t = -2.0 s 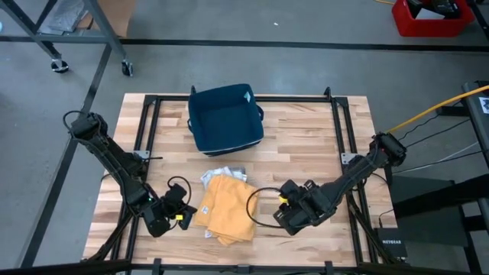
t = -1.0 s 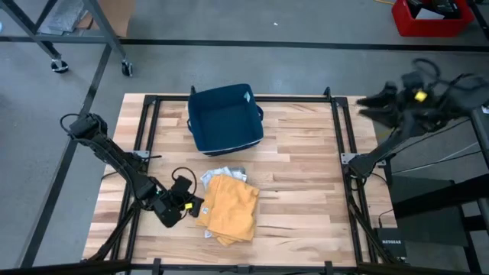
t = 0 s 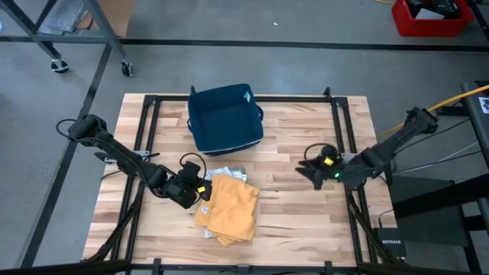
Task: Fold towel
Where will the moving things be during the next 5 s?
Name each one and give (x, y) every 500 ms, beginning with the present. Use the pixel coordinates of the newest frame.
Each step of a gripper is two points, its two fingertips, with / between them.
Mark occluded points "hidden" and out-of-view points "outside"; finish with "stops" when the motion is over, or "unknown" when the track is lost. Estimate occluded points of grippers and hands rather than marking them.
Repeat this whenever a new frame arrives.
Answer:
orange towel: (228, 209) (228, 209) (228, 209) (228, 209) (228, 209) (229, 210) (230, 212) (230, 214) (229, 216) stops
grey and white patterned towel: (225, 198) (225, 198) (225, 198) (225, 198) (225, 198) (225, 199) (226, 201) (226, 202) (227, 204) (229, 206) (232, 207)
robot's left gripper: (212, 182)/(212, 182) (213, 182)/(213, 182) (214, 179)/(214, 179) (210, 186)/(210, 186) (207, 187)/(209, 188) (204, 196)/(211, 198) (204, 199)/(211, 200) (205, 201)/(212, 202) (211, 204)/(218, 205) (212, 205)/(218, 206) (222, 207)/(222, 207)
robot's right gripper: (297, 167)/(301, 161) (288, 178)/(289, 174) (288, 177)/(290, 173) (288, 184)/(289, 180) (288, 186)/(289, 181) (286, 187)/(289, 185) (274, 200)/(278, 198) (254, 213)/(260, 210) (247, 219)/(253, 215) (246, 215)/(252, 212) (244, 211)/(244, 211)

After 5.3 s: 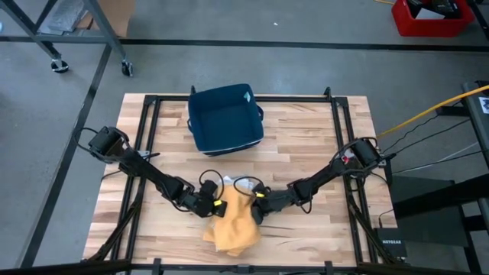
orange towel: (233, 219) (228, 208) (228, 181) (228, 136) (226, 122) (225, 120) stops
grey and white patterned towel: (233, 208) (229, 195) (230, 168) (227, 125) (223, 113) stops
robot's left gripper: (226, 209)/(226, 209) (223, 199)/(223, 199) (227, 174)/(227, 174) (225, 134)/(225, 134) (216, 118)/(216, 118) (212, 114)/(212, 114) (207, 115)/(208, 115) (198, 118)/(203, 117) (193, 110)/(196, 110) (203, 97)/(205, 97) (215, 106)/(217, 106)
robot's right gripper: (241, 211)/(241, 211) (231, 201)/(232, 201) (228, 170)/(228, 170) (225, 126)/(225, 126) (230, 109)/(230, 109) (223, 111)/(223, 111) (223, 108)/(225, 109) (223, 111)/(227, 114) (225, 113)/(229, 115) (228, 114)/(232, 116) (229, 115)/(233, 117)

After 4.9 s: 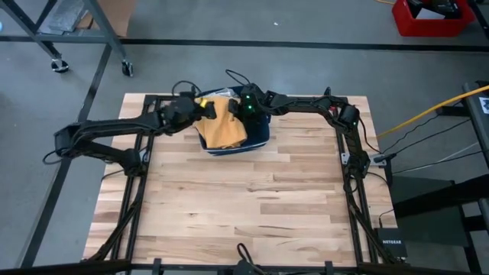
orange towel: (222, 122) (222, 122) (223, 122) (228, 120) (231, 119) stops
grey and white patterned towel: (222, 115) (222, 115) (223, 114) (228, 113) (230, 112) stops
blue fabric basket: (231, 121) (231, 121) (232, 120) (237, 118) (240, 117) stops
robot's left gripper: (211, 102)/(214, 102) (216, 113)/(219, 112) (217, 109)/(219, 108) (223, 103)/(225, 102) (219, 105)/(221, 105) (203, 100)/(205, 101) (196, 110)/(199, 111) (196, 110)/(198, 112) (189, 104)/(191, 106) (154, 114)/(155, 117) (168, 136)/(169, 139)
robot's right gripper: (230, 115)/(234, 117) (227, 116)/(231, 118) (232, 110)/(236, 112) (227, 99)/(231, 101) (231, 100)/(235, 102) (229, 106)/(234, 107) (246, 122)/(251, 123) (233, 109)/(237, 110) (225, 89)/(227, 88) (261, 89)/(260, 85) (287, 121)/(287, 116)

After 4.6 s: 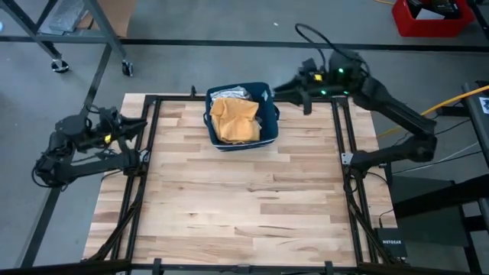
robot's left gripper: (150, 119)/(151, 121) (175, 138)/(175, 141) (190, 149)/(189, 152) (191, 149)/(190, 152) (190, 143)/(191, 146) (190, 143)/(191, 146) (190, 143)/(191, 146) (190, 143)/(191, 146) (190, 146)/(191, 149) (191, 152)/(191, 156) (191, 152)/(191, 156)
robot's right gripper: (270, 93)/(269, 89) (288, 130)/(288, 124) (287, 151)/(286, 146) (290, 154)/(289, 150) (290, 146)/(291, 142) (292, 153)/(294, 149) (295, 157)/(297, 153) (295, 153)/(297, 149) (295, 156)/(296, 151) (297, 160)/(297, 156) (297, 160)/(297, 155)

